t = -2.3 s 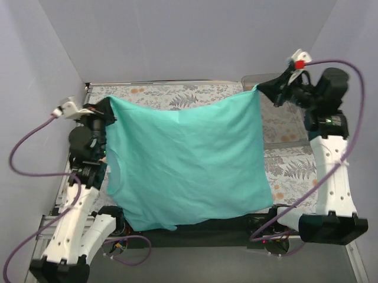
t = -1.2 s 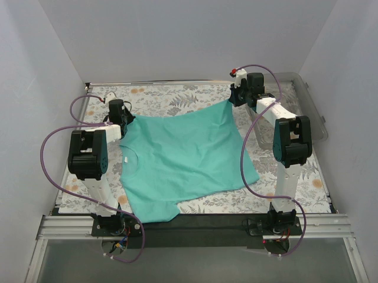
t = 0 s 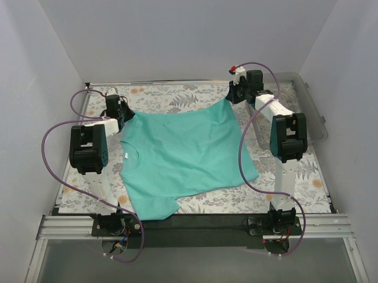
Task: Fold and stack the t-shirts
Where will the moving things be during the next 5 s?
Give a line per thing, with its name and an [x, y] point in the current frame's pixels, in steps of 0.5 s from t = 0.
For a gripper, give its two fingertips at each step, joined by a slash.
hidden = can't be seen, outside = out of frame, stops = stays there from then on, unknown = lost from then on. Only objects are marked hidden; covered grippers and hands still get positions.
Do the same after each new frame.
robot's left gripper: [131, 113]/[133, 112] [131, 113]/[133, 112] [127, 114]/[129, 113] [128, 113]/[130, 112] [136, 123]/[137, 122] [143, 159]/[150, 152] [134, 148]/[143, 138] [134, 148]/[141, 140] [135, 138]/[137, 137] [126, 108]/[128, 107] [121, 99]/[123, 99]
robot's right gripper: [227, 98]/[228, 97] [228, 98]/[229, 97] [229, 98]/[230, 98] [228, 99]/[228, 98] [231, 116]/[232, 115] [233, 124]/[234, 123] [234, 125]/[234, 124] [233, 126]/[234, 125] [233, 125]/[234, 125] [235, 94]/[235, 93] [234, 89]/[235, 88]

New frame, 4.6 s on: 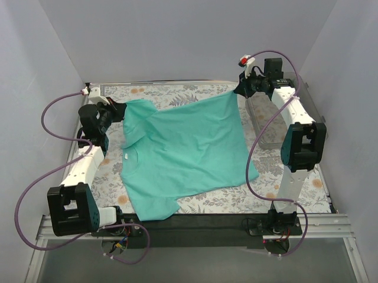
robot's left gripper: [124, 104]/[126, 104] [124, 100]/[126, 100] [130, 105]/[132, 105] [136, 98]/[138, 99] [141, 93]/[143, 95] [145, 100]/[147, 102] [145, 104]/[147, 106] [146, 110]/[147, 112] [145, 113]/[146, 115] [144, 118]/[146, 119] [144, 121]/[146, 123]
robot's right gripper: [234, 91]/[235, 90] [234, 88]/[235, 87] [226, 92]/[227, 91] [228, 90]/[229, 89] [228, 90]/[229, 90] [230, 86]/[231, 85] [229, 93]/[230, 93] [234, 91]/[235, 90] [235, 95]/[236, 94] [236, 96]/[237, 96] [238, 99]/[239, 98]

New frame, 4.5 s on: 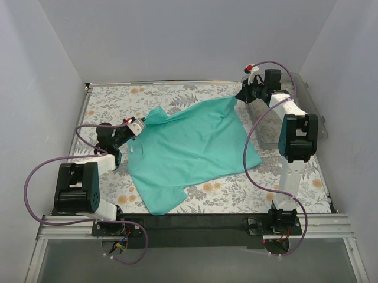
robot's left gripper: [144, 118]/[146, 119] [144, 121]/[146, 123] [147, 126]/[148, 128] [150, 129]/[151, 131] [150, 130]/[151, 132] [150, 130]/[152, 132] [151, 131]/[153, 133] stops
robot's right gripper: [236, 96]/[237, 96] [238, 99]/[239, 98] [238, 99]/[239, 98] [238, 98]/[239, 98] [239, 101]/[240, 100] [238, 101]/[239, 100] [238, 103]/[241, 100] [235, 92]/[240, 87] [222, 106]/[224, 105] [230, 106]/[231, 106] [233, 111]/[234, 110]

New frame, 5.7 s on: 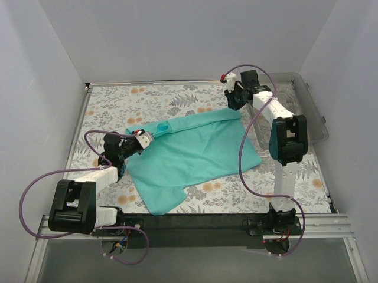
teal t-shirt: [189, 154] [189, 154] [189, 154] [189, 154] [188, 154] [189, 154] [191, 154] [191, 154] [191, 154] [191, 154] [181, 155]
robot's left gripper: [153, 134]/[154, 136] [153, 134]/[154, 136] [152, 135]/[153, 137] [146, 129]/[158, 145] [153, 115]/[164, 120] [166, 140]/[173, 140] [172, 139]/[181, 139] [138, 124]/[153, 120] [128, 138]/[139, 130] [132, 134]/[134, 133] [119, 141]/[120, 140]
robot's right gripper: [229, 107]/[231, 106] [229, 118]/[230, 117] [227, 112]/[231, 108] [224, 115]/[228, 111] [224, 124]/[228, 120] [229, 132]/[232, 128] [232, 130]/[235, 127] [234, 130]/[238, 127] [236, 130]/[240, 127] [237, 129]/[241, 126] [238, 124]/[243, 122]

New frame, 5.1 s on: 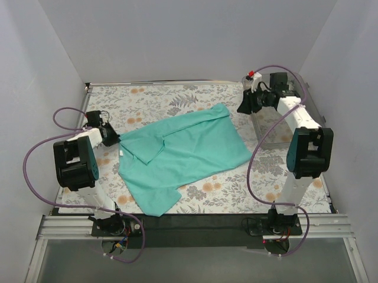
robot's right gripper: [236, 111]/[241, 108] [223, 98]/[228, 96] [225, 107]/[230, 106] [225, 108]/[230, 106] [226, 113]/[230, 112] [229, 115]/[230, 114] [228, 117]/[231, 117] [226, 113]/[234, 109] [221, 105]/[229, 101] [221, 107]/[227, 104] [220, 107]/[225, 105]

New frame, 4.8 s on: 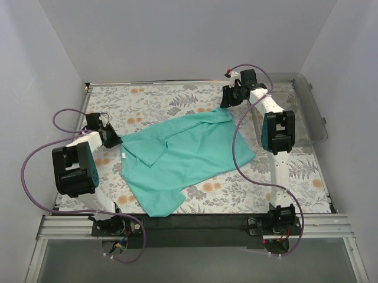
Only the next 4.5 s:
robot's left gripper: [120, 142]/[122, 141] [120, 142]/[122, 141] [120, 142]/[122, 141] [120, 142]/[122, 141] [115, 132]/[121, 128] [113, 128]/[122, 122] [114, 135]/[129, 127] [127, 157]/[139, 146] [129, 175]/[139, 157] [135, 190]/[145, 173]
robot's right gripper: [221, 107]/[226, 105] [221, 107]/[222, 106] [225, 105]/[226, 104] [227, 102]/[230, 101] [220, 95]/[227, 91] [218, 129]/[223, 120] [229, 150]/[234, 139] [236, 155]/[241, 144] [238, 154]/[245, 144] [238, 154]/[245, 145]

